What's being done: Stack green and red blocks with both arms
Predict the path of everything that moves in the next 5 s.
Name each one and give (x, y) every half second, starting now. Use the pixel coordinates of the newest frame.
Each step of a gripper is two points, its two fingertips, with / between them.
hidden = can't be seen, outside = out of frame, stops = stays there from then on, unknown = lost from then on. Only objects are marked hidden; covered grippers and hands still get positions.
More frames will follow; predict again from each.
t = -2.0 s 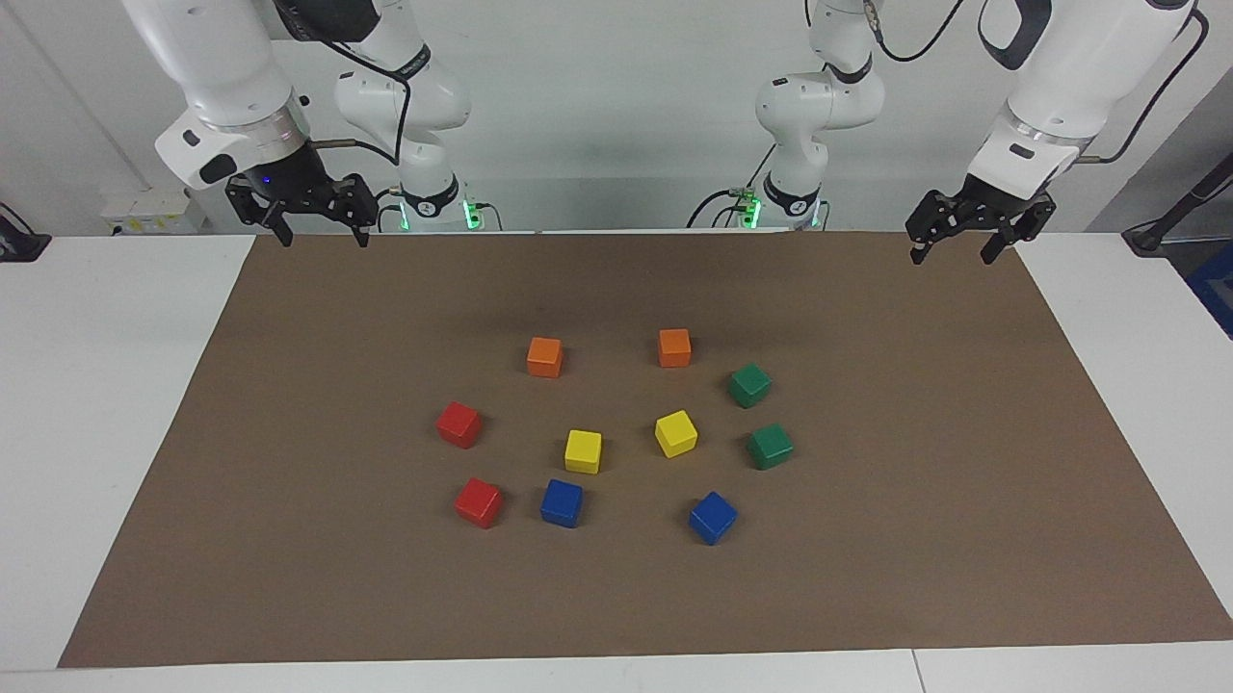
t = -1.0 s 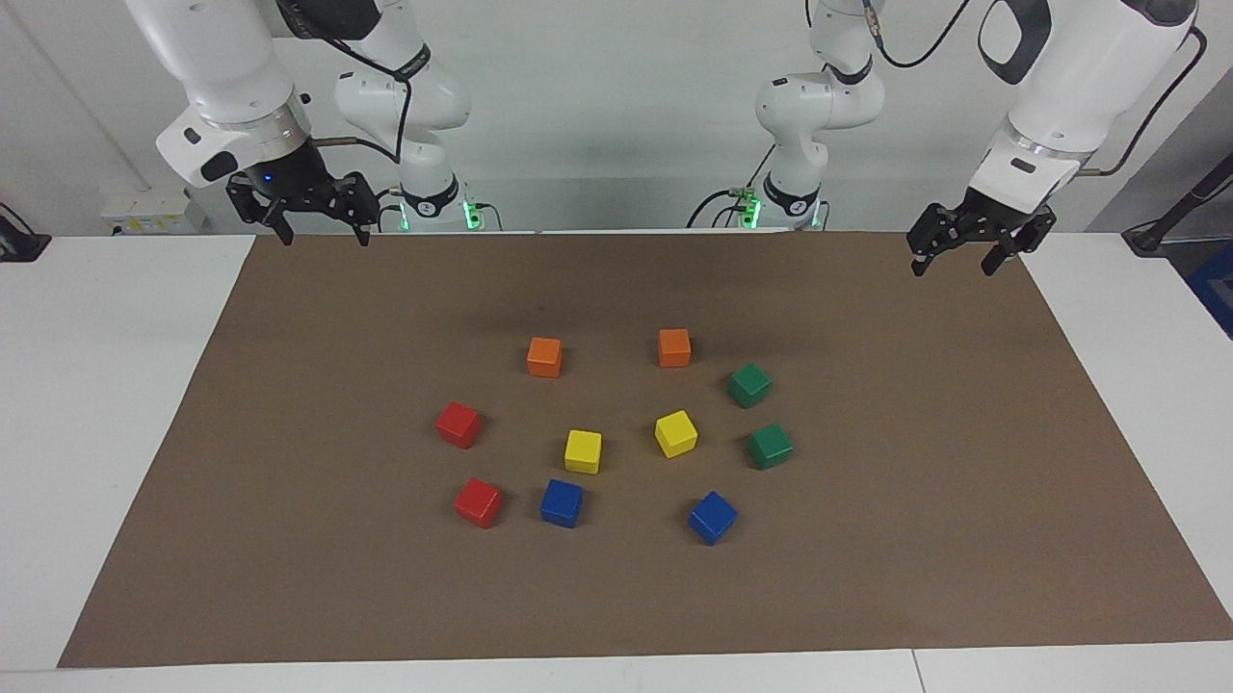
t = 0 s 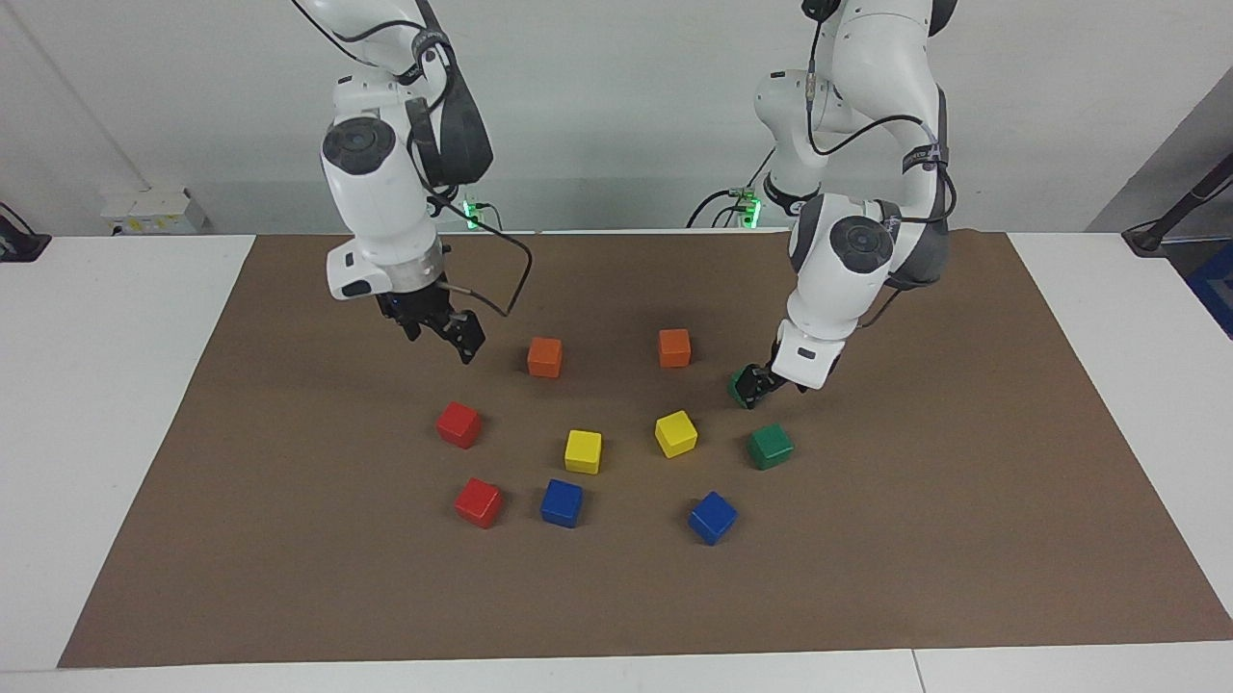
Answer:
red block: (459, 423) (459, 423) (459, 424) (457, 427) (457, 428) (444, 428) (383, 423) (350, 440) stops
green block: (749, 385) (749, 385) (750, 385) (787, 385) (901, 384) (936, 398) (928, 405) stops
robot's left gripper: (753, 406)/(800, 391) (736, 401)/(780, 384) (728, 397)/(771, 379) (763, 393)/(789, 383) (902, 385)/(932, 385) (916, 406)/(946, 408) (913, 409)/(944, 412) (920, 414)/(970, 412) (850, 431)/(899, 412) (779, 464)/(827, 442) (767, 476)/(811, 451)
robot's right gripper: (416, 336)/(465, 357) (439, 391)/(483, 415) (444, 408)/(487, 432) (439, 411)/(482, 435) (445, 418)/(483, 438) (451, 423)/(476, 437) (381, 419)/(411, 427) (341, 440)/(372, 444) (341, 448)/(371, 452) (329, 440)/(382, 446) (370, 414)/(427, 427)

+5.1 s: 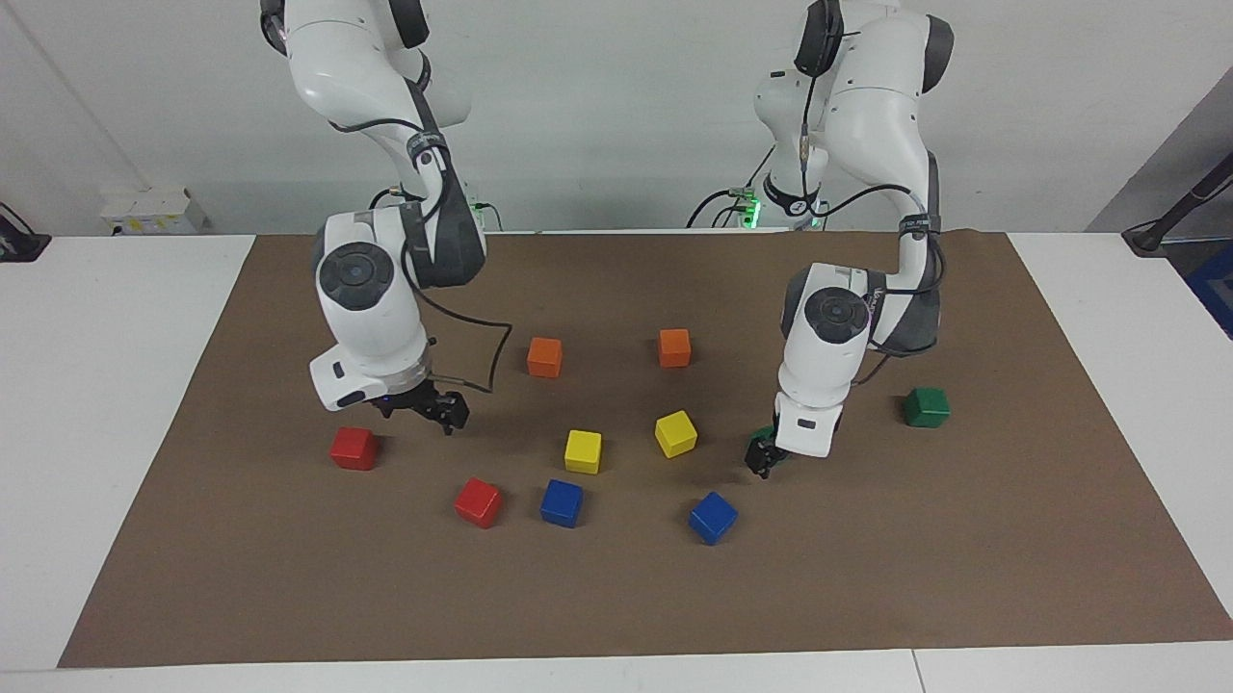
red block: (480, 502) (480, 502) (479, 504) (478, 507) (480, 508) (480, 508) (461, 500) (425, 482) (339, 435) stops
green block: (771, 447) (771, 447) (831, 410) (938, 361) (968, 375) (949, 385) (946, 388) stops
robot's left gripper: (766, 475)/(809, 451) (750, 468)/(785, 449) (813, 422)/(841, 409) (938, 363)/(970, 360) (950, 385)/(980, 385) (926, 391)/(956, 395) (926, 394)/(955, 397) (927, 396)/(957, 398) (923, 398)/(953, 400) (917, 397)/(962, 399) (932, 365)/(987, 368)
robot's right gripper: (389, 413)/(445, 429) (437, 450)/(491, 473) (456, 483)/(508, 507) (457, 502)/(508, 525) (455, 503)/(506, 527) (455, 501)/(504, 524) (465, 508)/(494, 522) (407, 482)/(440, 491) (324, 442)/(359, 445) stops

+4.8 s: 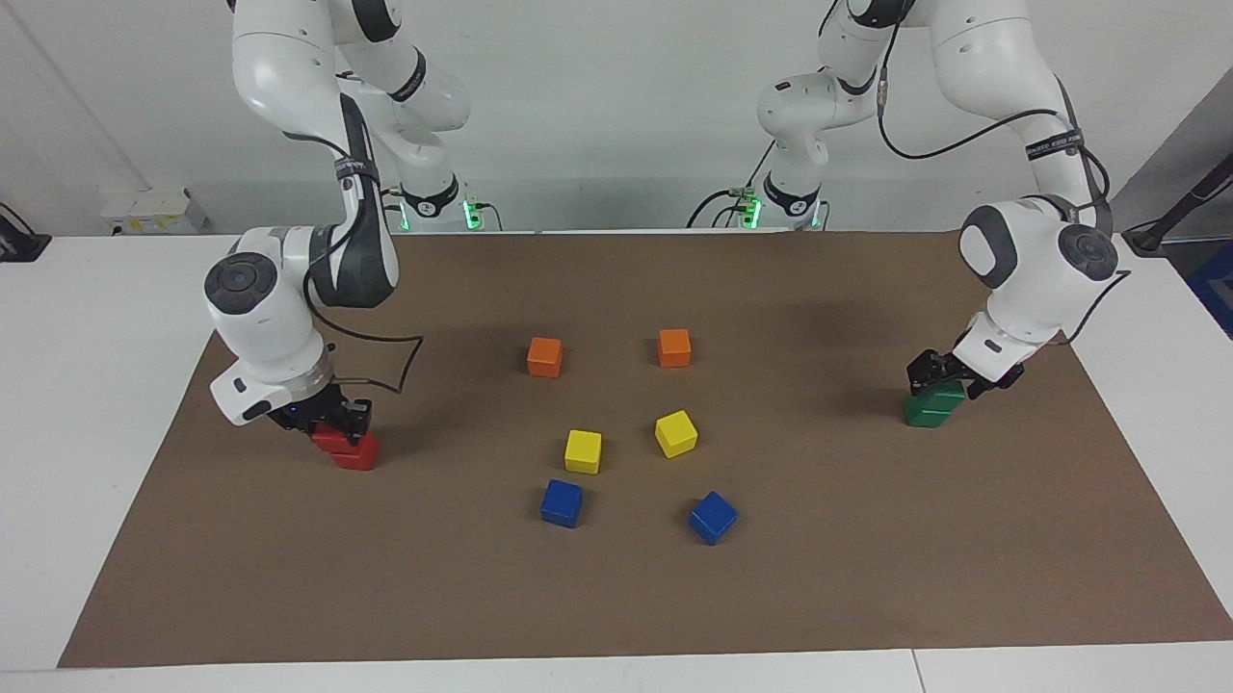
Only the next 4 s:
robot's left gripper: (920, 391)/(973, 393) (956, 302)/(1016, 304) (942, 279)/(1004, 280) (942, 269)/(1004, 268) (940, 262)/(1001, 259) (943, 261)/(1003, 258) (932, 260)/(993, 257) stops
robot's right gripper: (319, 438)/(353, 440) (326, 443)/(359, 445) (315, 438)/(371, 441) (307, 360)/(372, 364) (310, 282)/(378, 284) (308, 261)/(375, 264) stops

